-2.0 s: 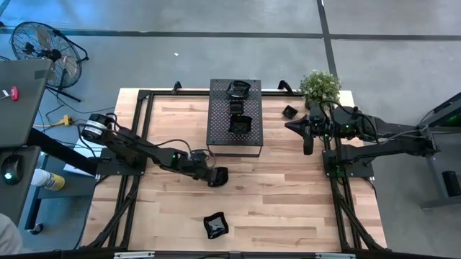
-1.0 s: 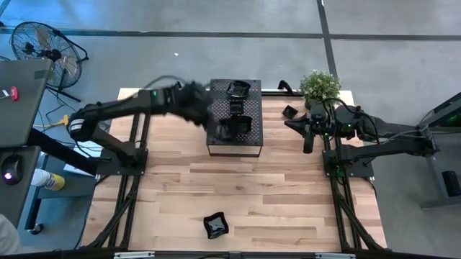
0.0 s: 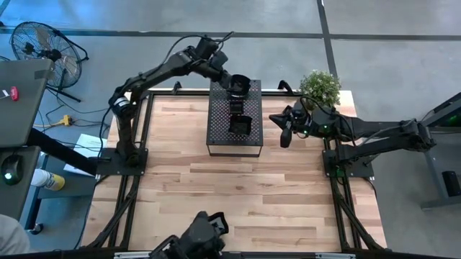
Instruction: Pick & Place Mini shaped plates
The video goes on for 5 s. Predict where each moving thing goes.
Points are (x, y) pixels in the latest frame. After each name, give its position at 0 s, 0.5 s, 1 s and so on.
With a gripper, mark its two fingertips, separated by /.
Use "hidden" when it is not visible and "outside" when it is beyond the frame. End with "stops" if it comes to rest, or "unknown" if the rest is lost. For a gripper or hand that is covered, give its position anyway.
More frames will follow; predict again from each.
small square black dish: (290, 112) (290, 112) (290, 112) (290, 112) (290, 112) (290, 112) (289, 113) (288, 114) (285, 109) (280, 95) (245, 101)
robot's left gripper: (232, 79)/(232, 79) (232, 77)/(232, 77) (231, 77)/(233, 78) (236, 79)/(236, 79) (231, 93)/(231, 93) (214, 96)/(214, 97) (214, 100)/(214, 100) (214, 101)/(214, 101) (213, 101)/(213, 101) (212, 101)/(212, 101) (215, 106)/(215, 106)
robot's right gripper: (268, 117)/(268, 117) (269, 115)/(269, 115) (269, 115)/(269, 115) (271, 116)/(271, 116) (287, 118)/(287, 118) (292, 125)/(292, 126) (293, 117)/(297, 119) (290, 117)/(292, 118) (287, 116)/(288, 116) (285, 102)/(285, 102) (255, 99)/(255, 99)

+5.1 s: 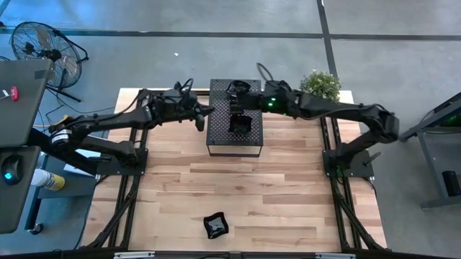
wavy square black mini plate: (216, 225) (216, 225) (216, 225) (216, 225) (216, 225) (216, 225) (216, 225) (216, 225) (223, 206) (233, 173) (242, 141)
robot's left gripper: (215, 108)/(215, 108) (215, 109)/(215, 109) (215, 111)/(215, 111) (214, 112)/(214, 112) (215, 127)/(215, 127) (212, 158)/(212, 158) (216, 191)/(216, 192) (211, 213)/(213, 218) (210, 218)/(211, 219) (217, 212)/(217, 212) (234, 139)/(234, 139)
robot's right gripper: (250, 100)/(250, 100) (240, 106)/(241, 106) (240, 107)/(240, 107) (237, 106)/(241, 106) (254, 112)/(254, 112) (274, 119)/(275, 119) (279, 130)/(279, 130) stops

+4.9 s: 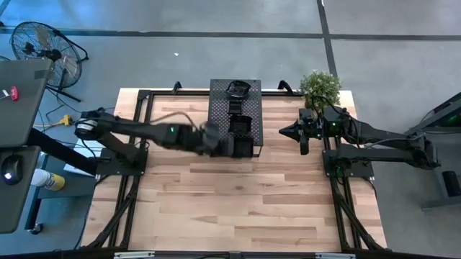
wavy square black mini plate: (242, 147) (241, 120) stops
robot's left gripper: (232, 152)/(233, 152) (232, 119)/(232, 119) (231, 124)/(231, 124) (229, 125)/(232, 125) (226, 114)/(226, 114) (204, 109)/(204, 109) (187, 119)/(187, 119) (179, 122)/(179, 122) stops
robot's right gripper: (279, 132)/(279, 131) (279, 132)/(279, 132) (279, 132)/(279, 132) (279, 131)/(279, 131) (279, 120)/(279, 120) (281, 117)/(281, 116) (292, 118)/(292, 118) (294, 122)/(294, 122) stops

